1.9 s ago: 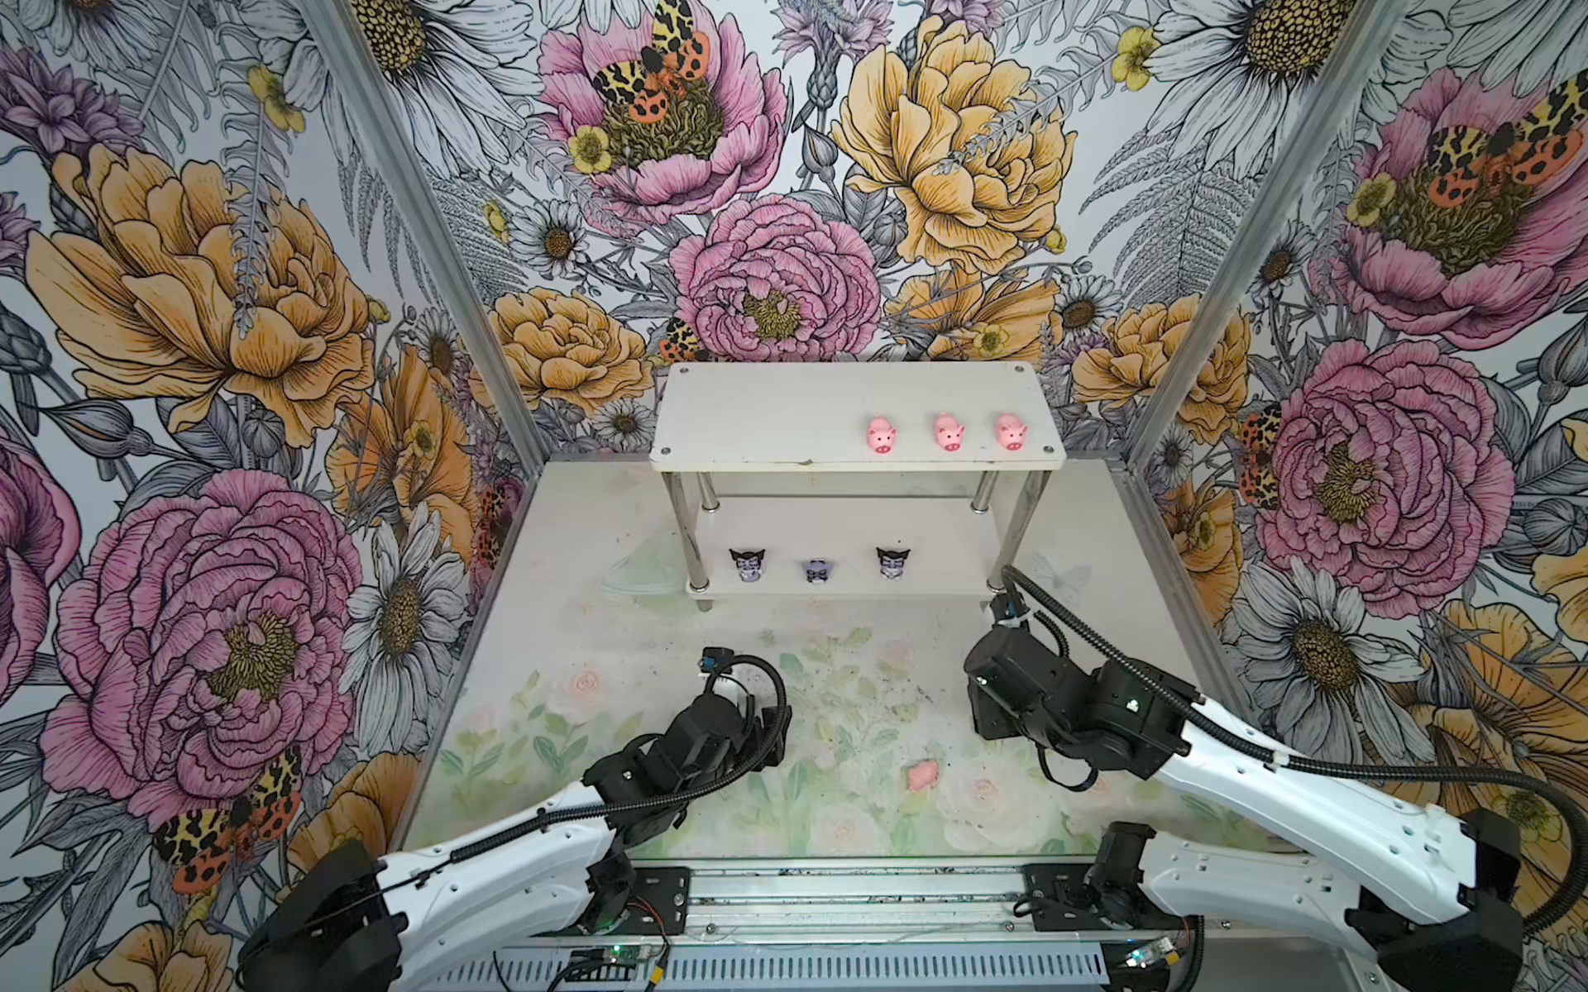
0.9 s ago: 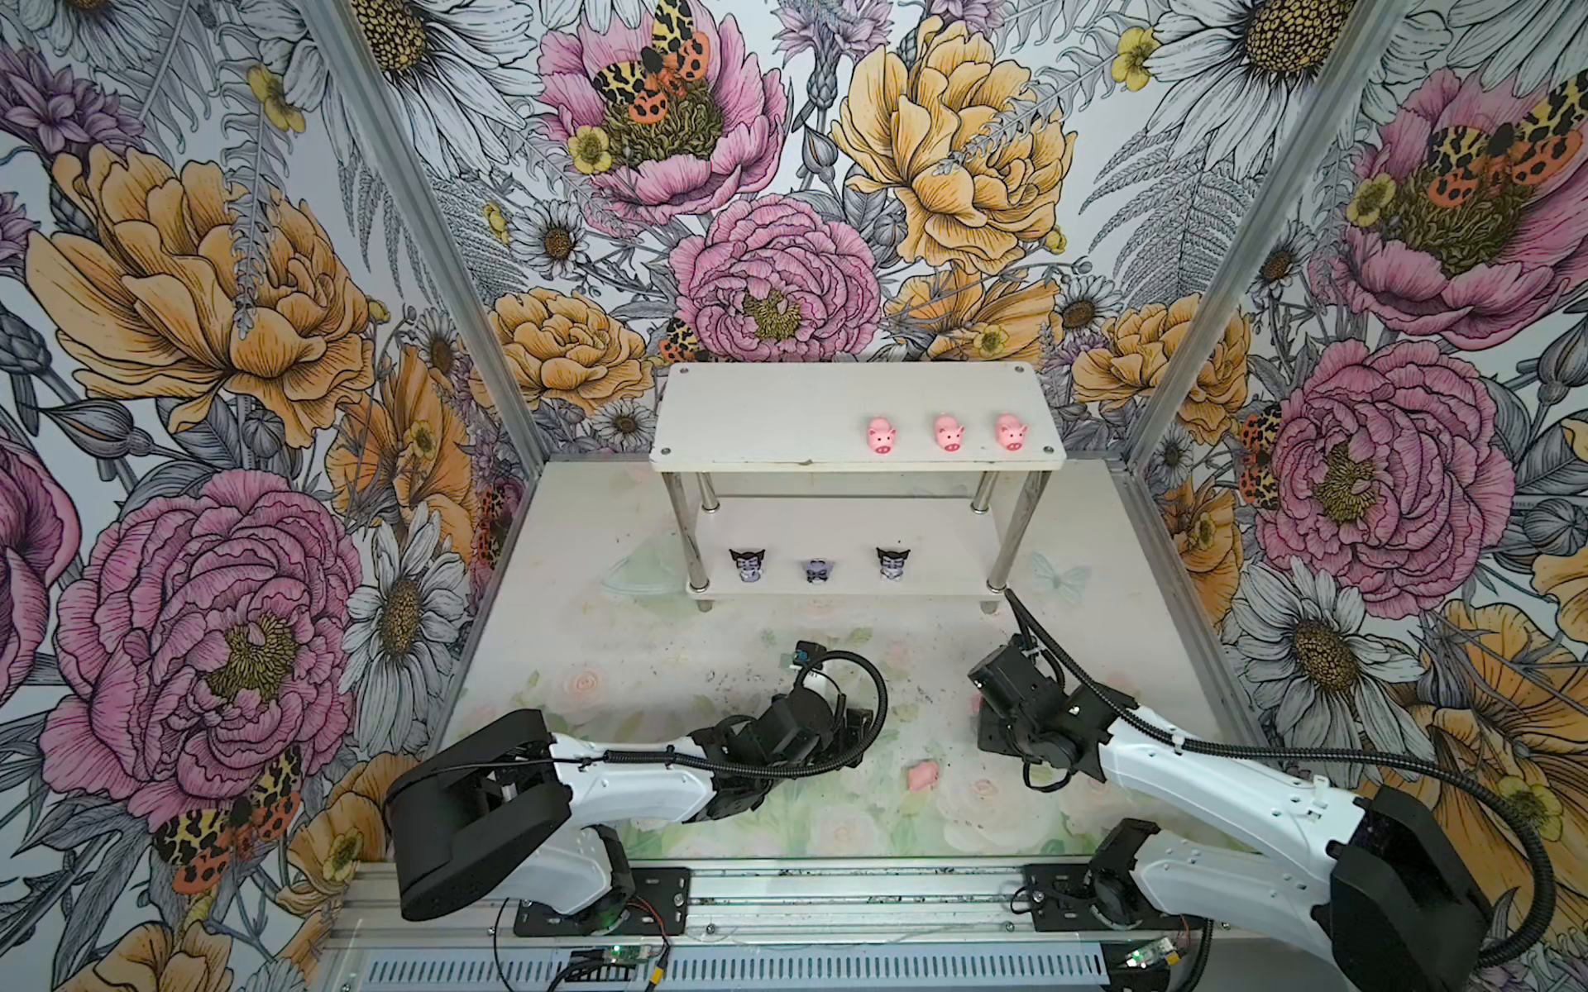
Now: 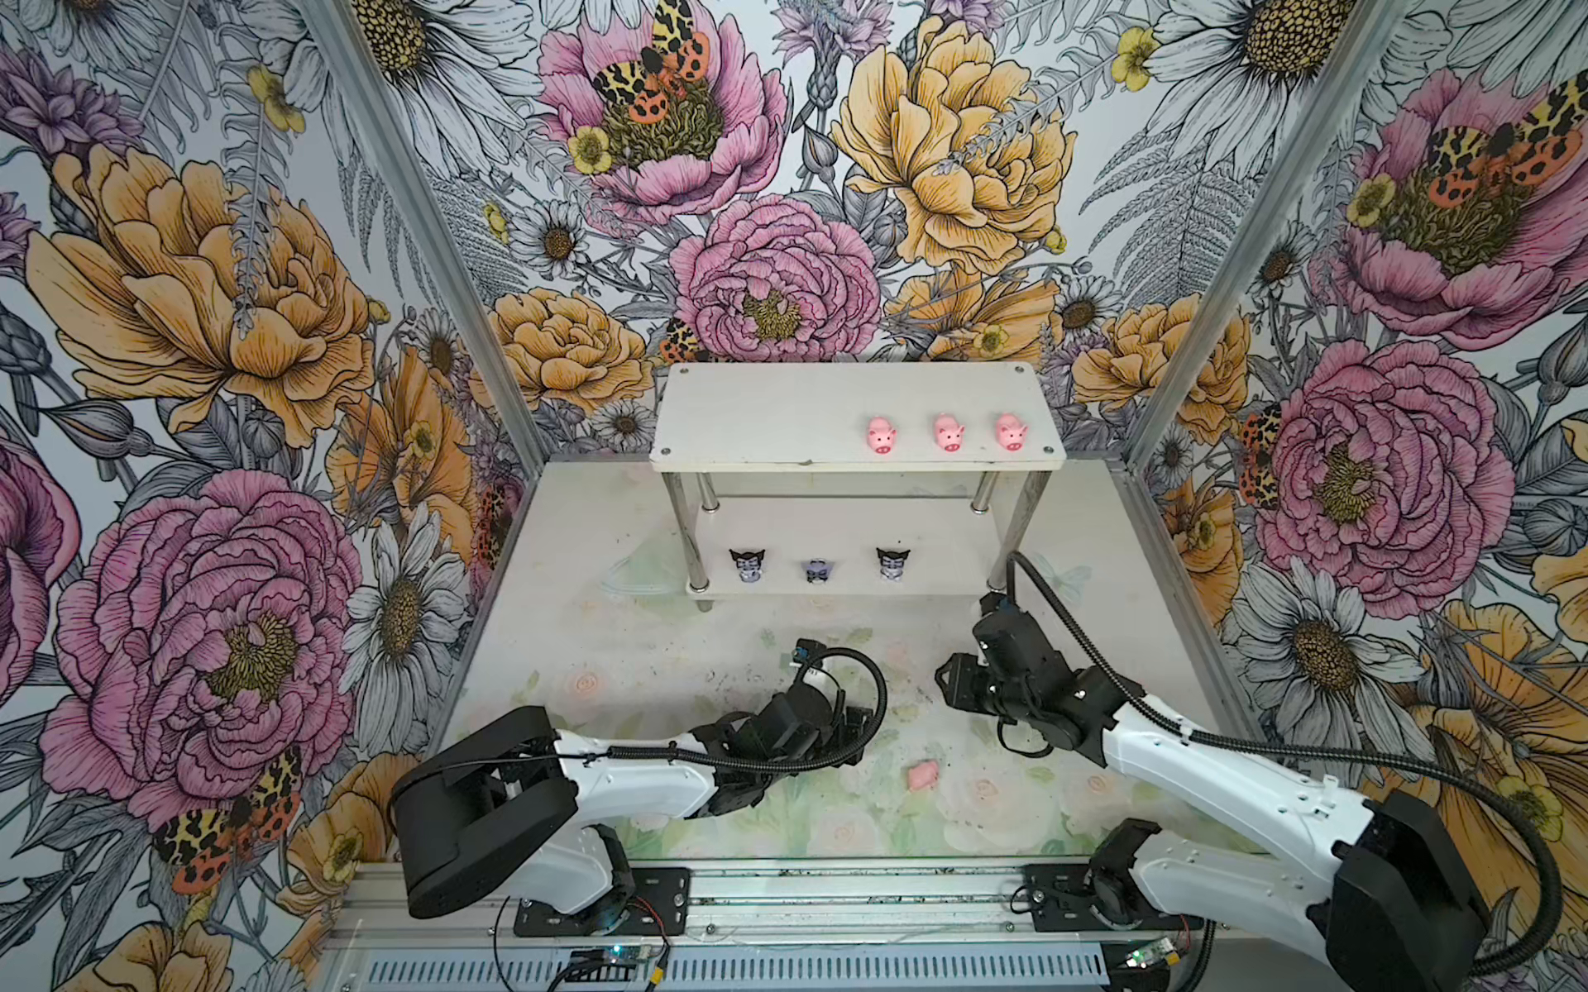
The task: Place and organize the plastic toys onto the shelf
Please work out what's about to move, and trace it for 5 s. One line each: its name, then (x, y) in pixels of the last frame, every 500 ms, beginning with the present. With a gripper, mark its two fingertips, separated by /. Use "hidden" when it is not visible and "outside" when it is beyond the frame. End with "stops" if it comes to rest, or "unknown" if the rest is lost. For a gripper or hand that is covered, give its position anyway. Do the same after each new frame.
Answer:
pink pig toy: hidden (973, 699) hidden (963, 694) (963, 694) (931, 704) (916, 709) hidden hidden hidden hidden
robot's left gripper: (822, 704)/(871, 715) (823, 701)/(872, 712) (821, 699)/(871, 711) (817, 699)/(868, 711) (826, 701)/(876, 713) (834, 698)/(884, 710) (854, 697)/(907, 712) (882, 706)/(932, 721) (878, 707)/(924, 720) (896, 697)/(935, 708) (872, 698)/(925, 711)
robot's right gripper: (937, 675)/(959, 679) (984, 703)/(997, 707) (926, 702)/(938, 704) (957, 657)/(969, 661) (981, 693)/(992, 696) (951, 704)/(960, 707) (937, 699)/(945, 701) (939, 718)/(939, 718) (921, 713)/(922, 713) (978, 700)/(979, 700) (982, 708)/(982, 708)

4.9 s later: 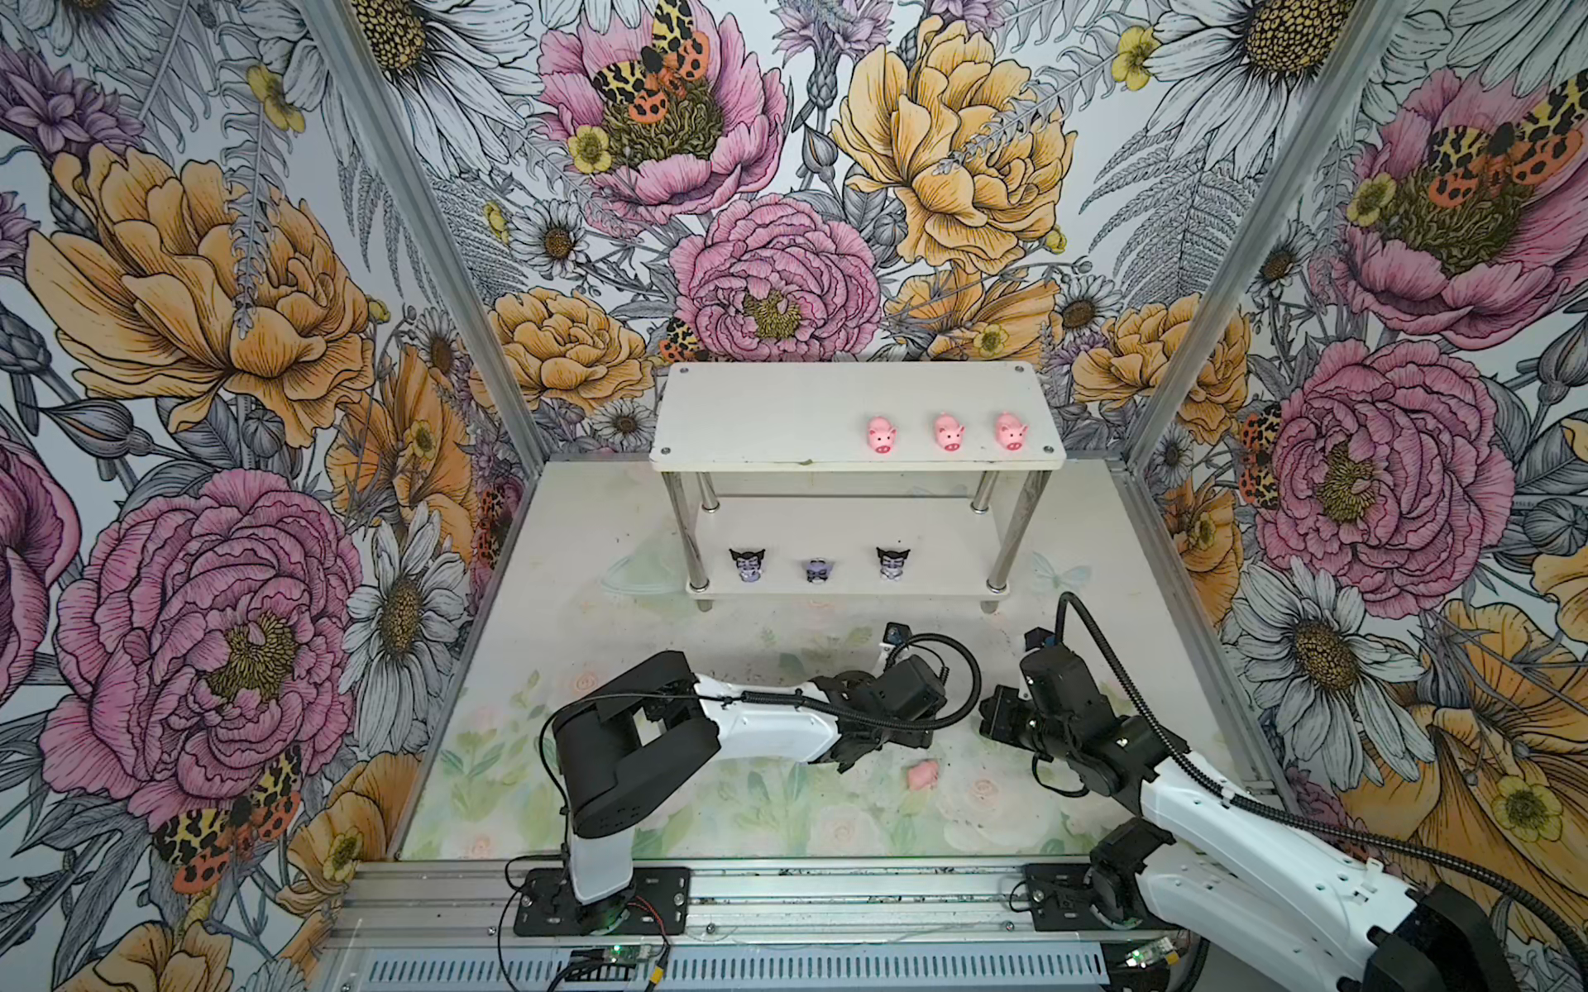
robot's left gripper: (880, 698)/(930, 711) (884, 694)/(927, 704) (903, 694)/(916, 698) (876, 618)/(890, 622) (720, 522)/(737, 525) (658, 492)/(674, 493) (682, 474)/(697, 475) (746, 425)/(762, 428) (800, 421)/(814, 424) (793, 423)/(826, 430) (787, 421)/(836, 432)

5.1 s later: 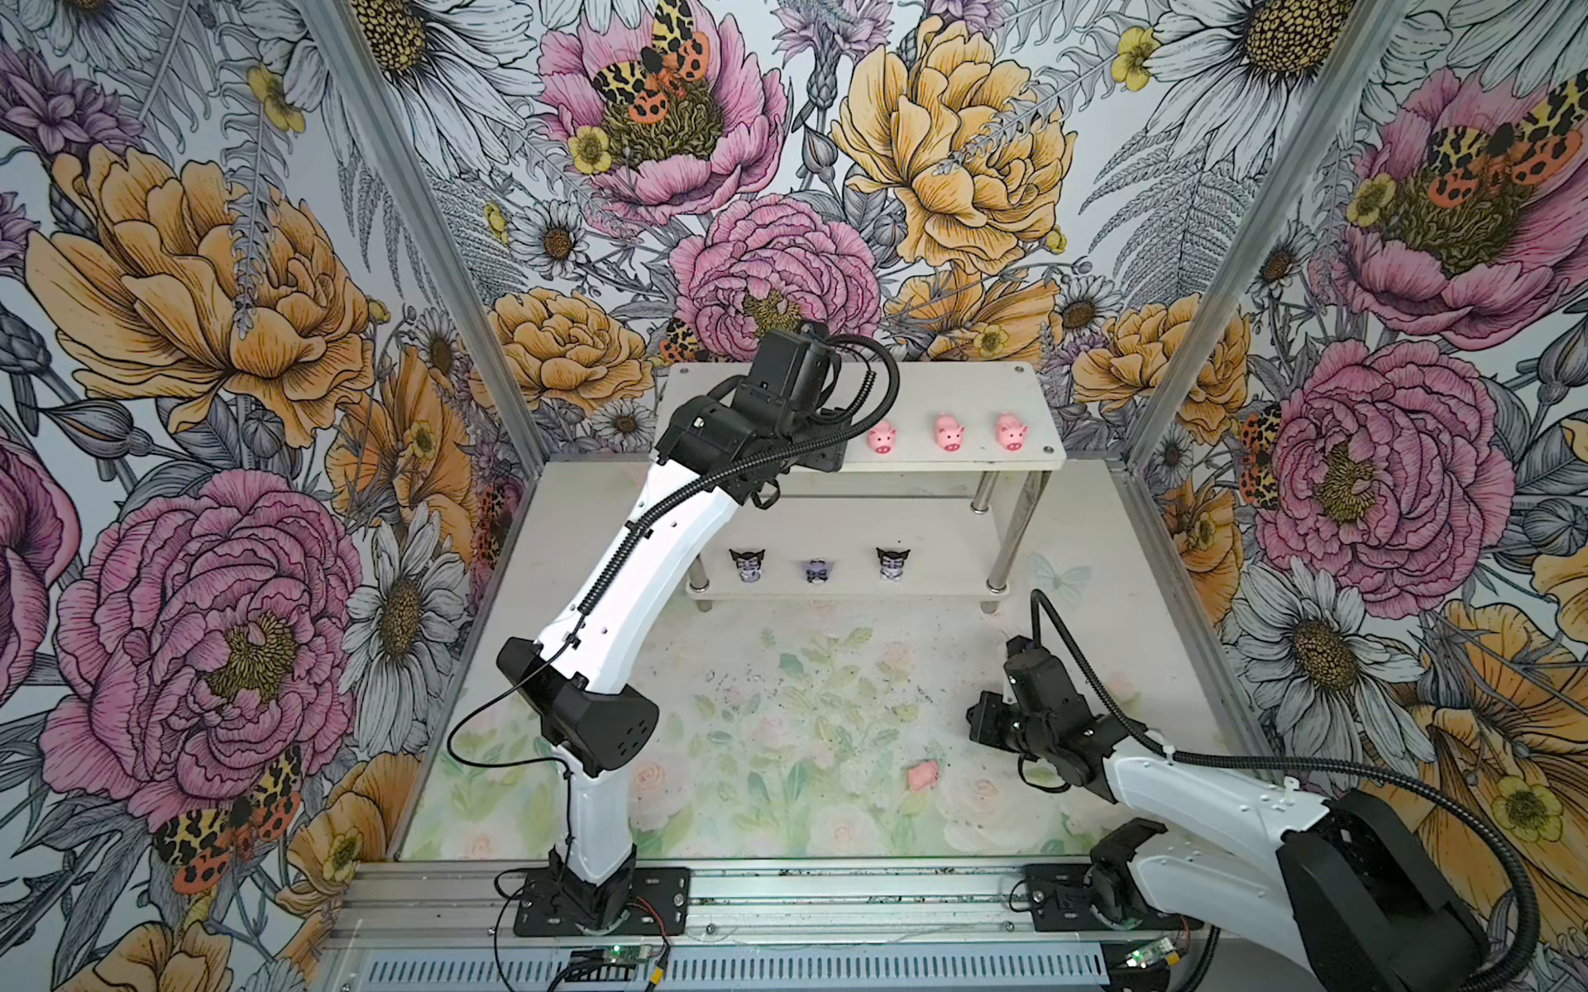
pink pig toy: (921, 774) (921, 774) (921, 774) (921, 774) hidden (887, 741) (880, 739) (876, 739) (873, 739) (859, 732) (854, 729)
robot's left gripper: (788, 418)/(839, 430) (738, 437)/(798, 452) (755, 552)/(808, 568) (761, 585)/(815, 598) (752, 598)/(806, 609) (769, 634)/(809, 642) (763, 657)/(807, 665) (751, 666)/(798, 673) (760, 675)/(808, 681) (766, 683)/(819, 689) (783, 724)/(844, 741)
robot's right gripper: (967, 716)/(971, 717) (967, 748)/(985, 752) (943, 792)/(970, 790) (924, 798)/(948, 794) (867, 752)/(890, 748) (927, 759)/(927, 759) (865, 765)/(865, 765) (869, 737)/(870, 737) (930, 751)/(931, 751) (858, 759)/(858, 759) (929, 733)/(931, 733)

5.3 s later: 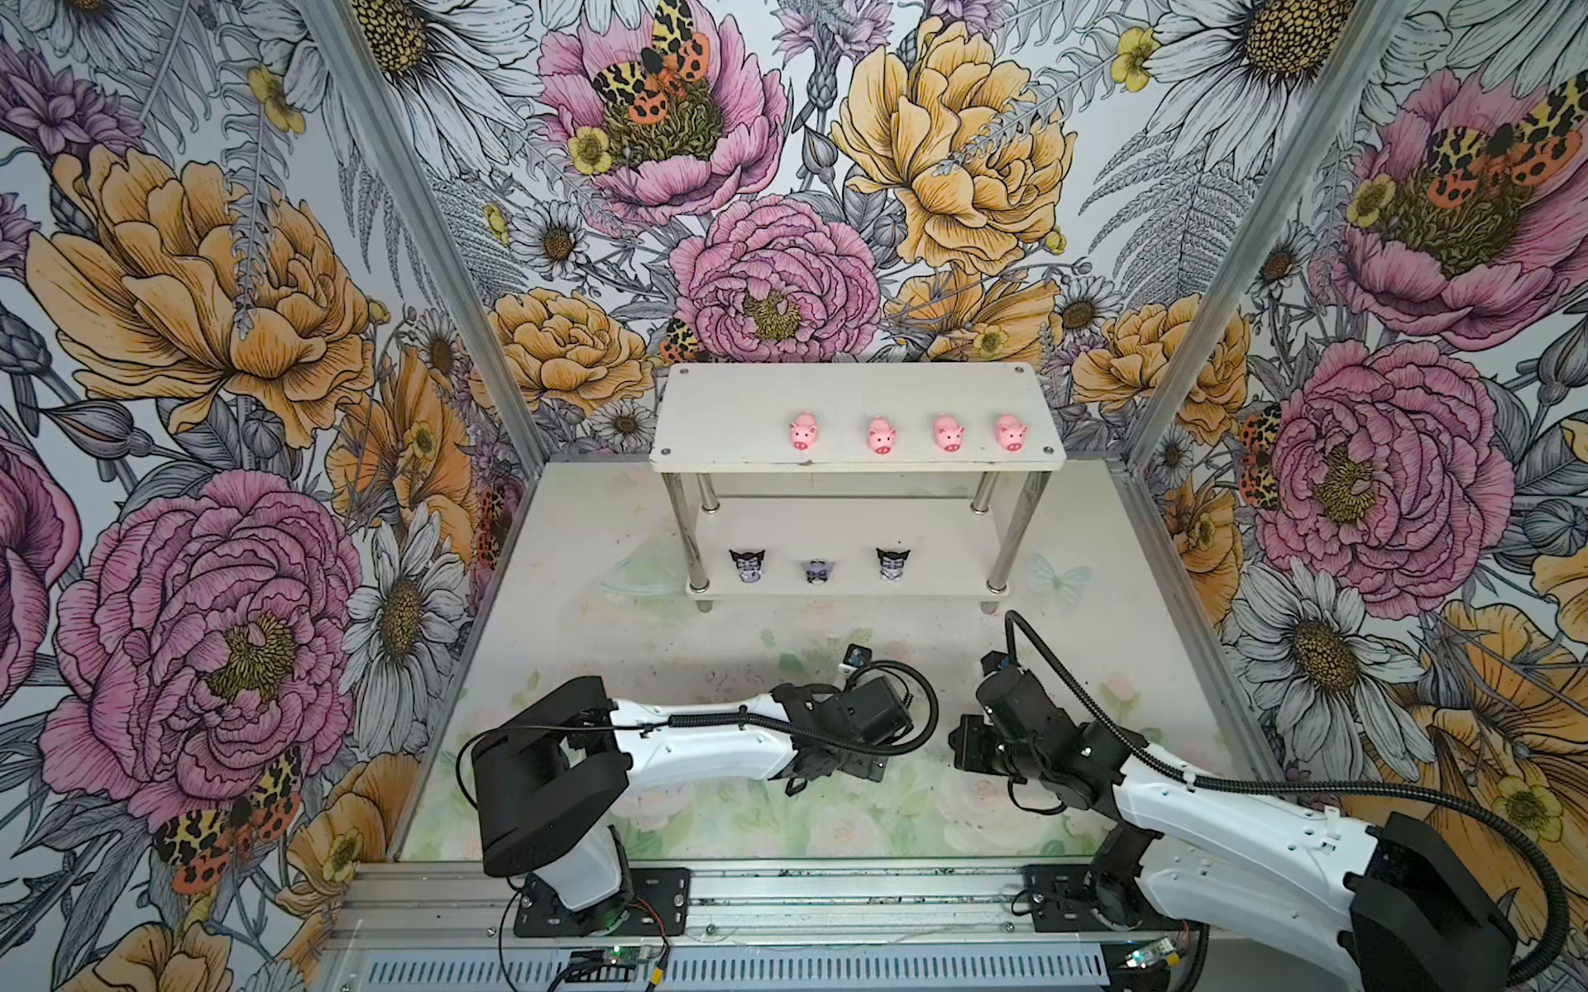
robot's left gripper: (818, 723)/(877, 744) (829, 726)/(863, 737) (839, 723)/(852, 727) (777, 588)/(793, 590) (711, 482)/(731, 484) (682, 457)/(701, 459) (712, 436)/(730, 439) (728, 431)/(748, 433) stops

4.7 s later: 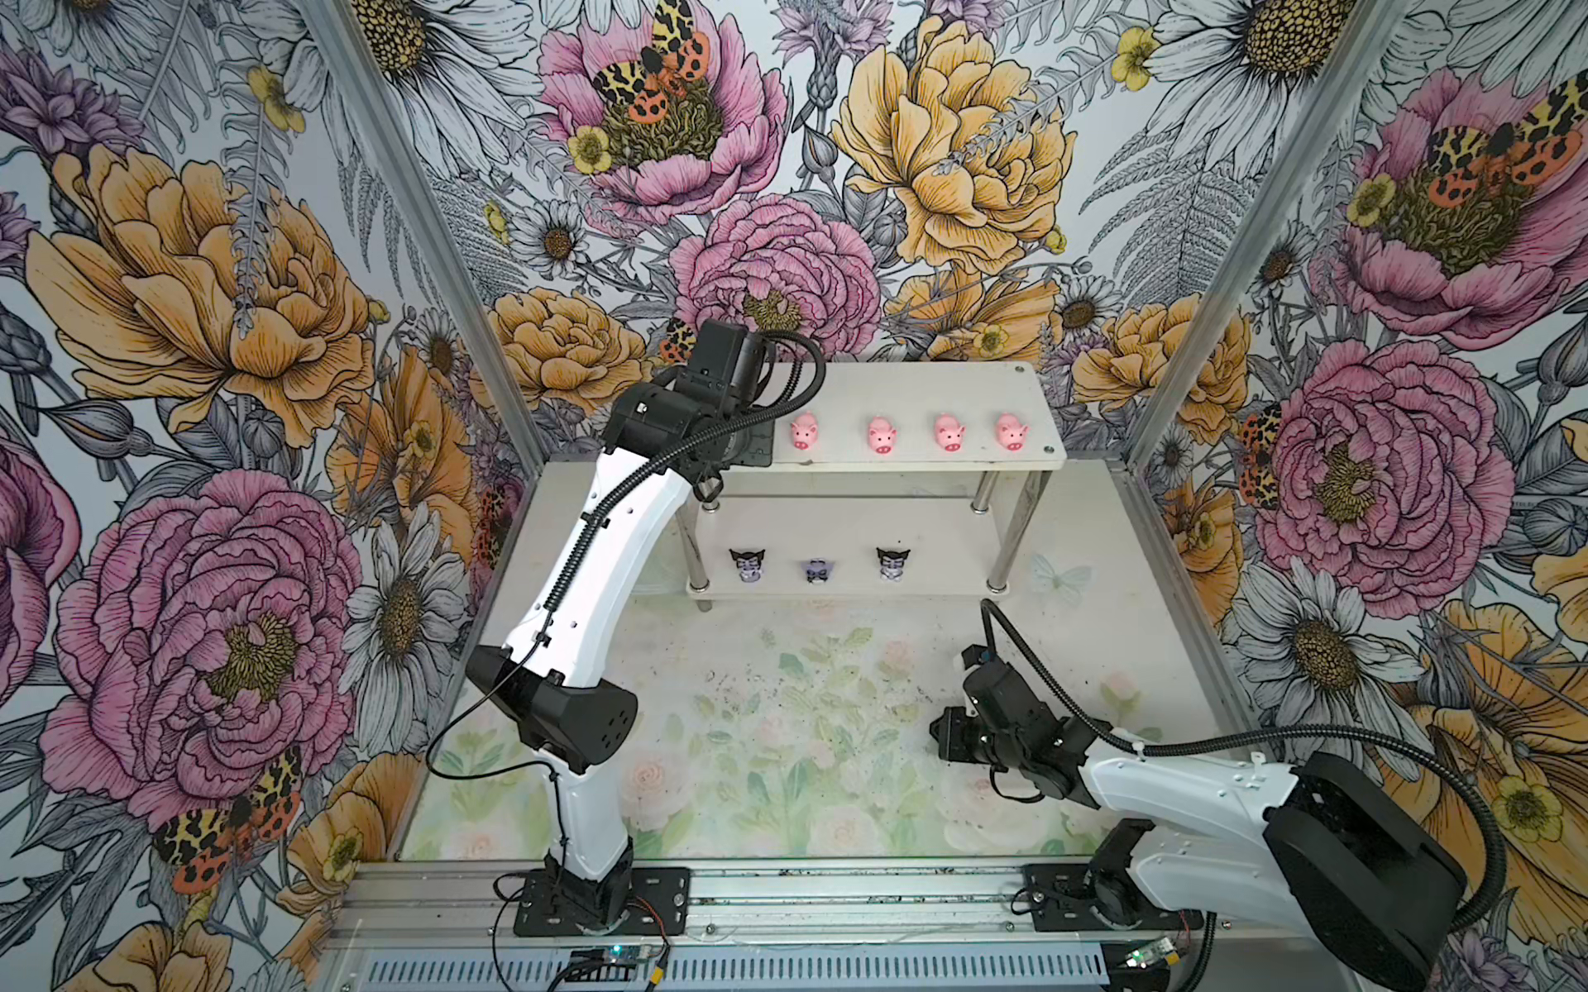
robot's left gripper: (734, 433)/(754, 435) (738, 435)/(758, 437) (725, 434)/(745, 435) (702, 438)/(745, 440) (712, 438)/(736, 439) (707, 434)/(748, 436) (674, 417)/(752, 421) (554, 477)/(649, 468) (602, 578)/(678, 566) (605, 603)/(676, 595) (589, 601)/(655, 591)
robot's right gripper: (931, 731)/(935, 732) (930, 731)/(935, 732) (928, 731)/(933, 731) (924, 730)/(929, 730) (925, 732)/(931, 732) (927, 733)/(933, 734) (929, 736)/(935, 736) (960, 661)/(986, 661) (1052, 603)/(1129, 616) (1055, 632)/(1124, 641) (1044, 582)/(1107, 593)

